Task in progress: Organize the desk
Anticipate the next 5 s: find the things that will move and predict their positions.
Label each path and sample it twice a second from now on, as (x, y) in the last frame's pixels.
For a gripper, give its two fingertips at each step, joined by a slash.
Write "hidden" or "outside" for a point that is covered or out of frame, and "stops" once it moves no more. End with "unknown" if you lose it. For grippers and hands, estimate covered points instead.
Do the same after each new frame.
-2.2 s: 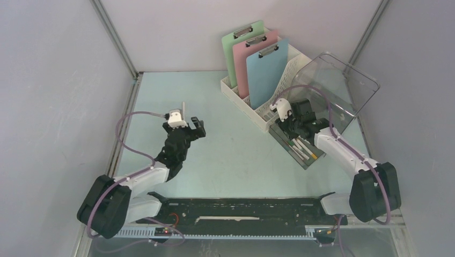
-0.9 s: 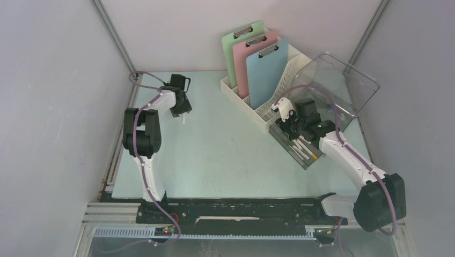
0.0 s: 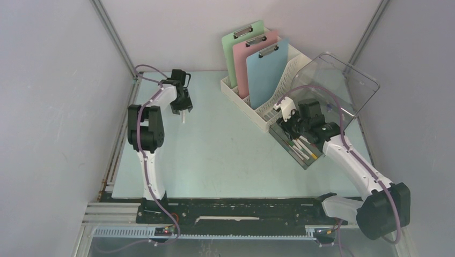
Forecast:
white marker pen: (183, 112) (183, 112) (184, 112) (184, 112) (184, 112) (188, 114) (209, 112) (241, 121) (252, 131) (256, 134) (259, 135)
robot's left gripper: (180, 114)/(188, 112) (181, 111)/(185, 111) (184, 110)/(185, 110) (184, 110)/(186, 110) (185, 110)/(186, 110) (188, 111)/(188, 111) (210, 111)/(210, 111) (243, 119)/(243, 119) (252, 127)/(252, 127) (256, 131)/(256, 131) (260, 131)/(260, 131)
robot's right gripper: (283, 131)/(289, 125) (283, 131)/(289, 125) (283, 130)/(289, 124) (283, 130)/(289, 124) (283, 130)/(289, 124) (280, 134)/(286, 126) (270, 145)/(274, 135) (264, 149)/(267, 140) (261, 149)/(264, 140) (257, 147)/(261, 139) (257, 144)/(260, 139)

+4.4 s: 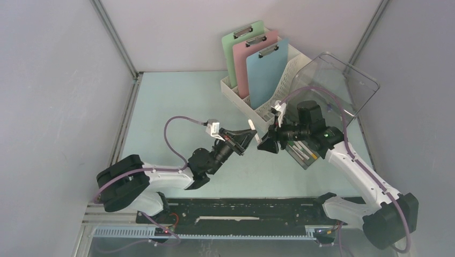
white marker pen: (255, 133) (258, 134) (260, 135) (268, 133) (280, 127) (287, 126) (287, 136) (287, 136) hidden hidden hidden
smoky transparent drawer with pens: (304, 138) (304, 138) (304, 138) (304, 138) (304, 138) (304, 138) (304, 138) (304, 138) (304, 138) (304, 138) (316, 128)
robot's left gripper: (255, 130)/(255, 130) (260, 131)/(260, 131) (258, 131)/(262, 133) (237, 127)/(251, 134) (205, 128)/(225, 132) (196, 133)/(216, 135) stops
robot's right gripper: (258, 147)/(261, 140) (257, 144)/(260, 138) (259, 141)/(259, 141) (264, 143)/(264, 143) (283, 132)/(283, 132) (293, 132)/(293, 132) (292, 136)/(299, 129) (280, 143)/(286, 134) (276, 150)/(277, 147) (278, 154)/(278, 154) (300, 145)/(304, 139)

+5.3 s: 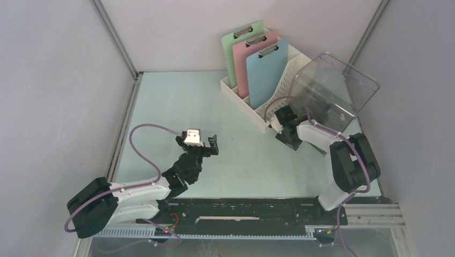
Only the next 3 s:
robot's left gripper: (194, 133)/(214, 134) (193, 133)/(214, 134) (194, 134)/(215, 136) (210, 124)/(231, 129) (182, 105)/(202, 105) (162, 90)/(183, 90) (151, 92)/(173, 93)
robot's right gripper: (298, 145)/(303, 137) (284, 140)/(291, 131) (287, 141)/(292, 130) (290, 141)/(295, 129) (297, 128)/(310, 110) (320, 91)/(343, 81) (326, 92)/(352, 83)

